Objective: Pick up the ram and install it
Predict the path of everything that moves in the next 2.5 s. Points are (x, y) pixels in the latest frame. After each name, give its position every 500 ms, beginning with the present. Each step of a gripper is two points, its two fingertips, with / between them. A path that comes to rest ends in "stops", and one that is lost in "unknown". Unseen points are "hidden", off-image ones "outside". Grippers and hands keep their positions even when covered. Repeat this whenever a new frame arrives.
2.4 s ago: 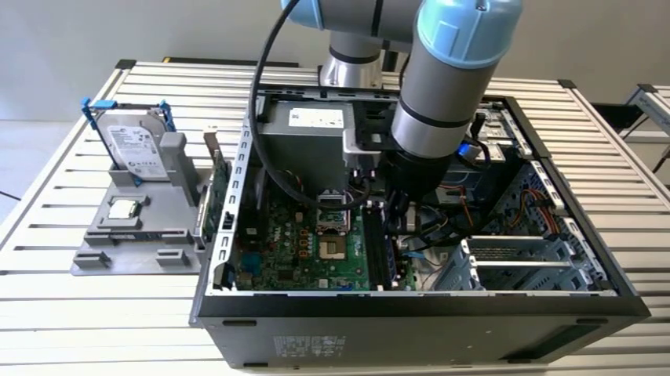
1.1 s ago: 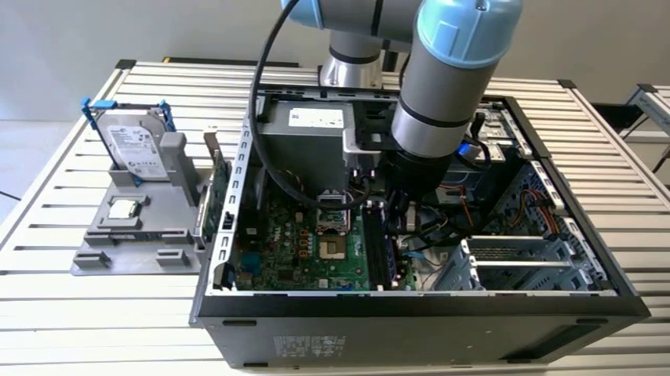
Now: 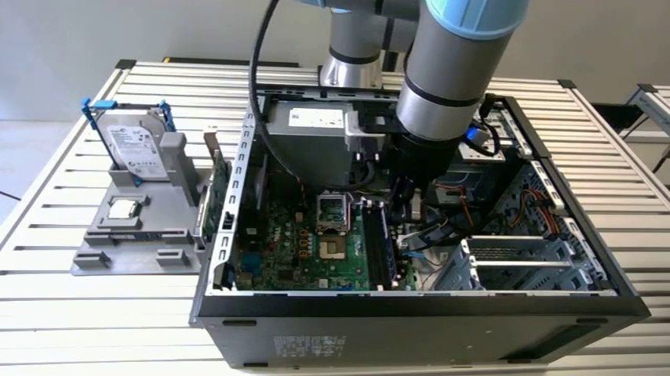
gripper: (394, 221)/(394, 221) (396, 215)/(396, 215) (398, 209)/(398, 209) (399, 205)/(399, 205) stops

